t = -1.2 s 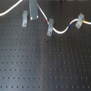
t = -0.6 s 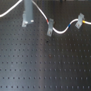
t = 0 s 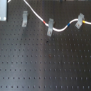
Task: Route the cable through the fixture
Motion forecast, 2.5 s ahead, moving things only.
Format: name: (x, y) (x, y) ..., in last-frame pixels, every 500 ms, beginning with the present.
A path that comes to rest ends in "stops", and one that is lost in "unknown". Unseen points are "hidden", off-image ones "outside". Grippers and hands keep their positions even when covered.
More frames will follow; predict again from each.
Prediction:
white cable with colored bands: (46, 24) (45, 23) (45, 23) (45, 23) (45, 24) (45, 24)

